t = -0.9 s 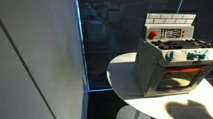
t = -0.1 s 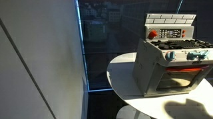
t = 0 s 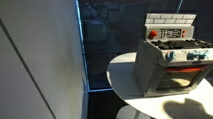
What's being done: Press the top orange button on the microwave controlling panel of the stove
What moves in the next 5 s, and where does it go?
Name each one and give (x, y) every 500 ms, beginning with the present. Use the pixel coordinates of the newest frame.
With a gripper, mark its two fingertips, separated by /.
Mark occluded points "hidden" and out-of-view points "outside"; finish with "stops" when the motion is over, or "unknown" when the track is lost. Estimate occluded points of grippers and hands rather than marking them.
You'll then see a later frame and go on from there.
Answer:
black robot gripper: outside outside outside outside outside outside outside outside (199, 33)/(212, 34) (193, 33)/(207, 34) (190, 33)/(204, 34)

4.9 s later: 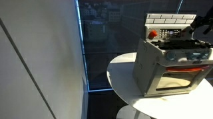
black robot gripper: (190, 33)/(204, 34) (188, 33)/(202, 34) (187, 33)/(201, 33) (186, 32)/(200, 33) (185, 32)/(199, 32) (185, 31)/(199, 32) (185, 32)/(199, 32) (187, 32)/(201, 33) (192, 34)/(207, 35) (204, 35)/(212, 36) outside

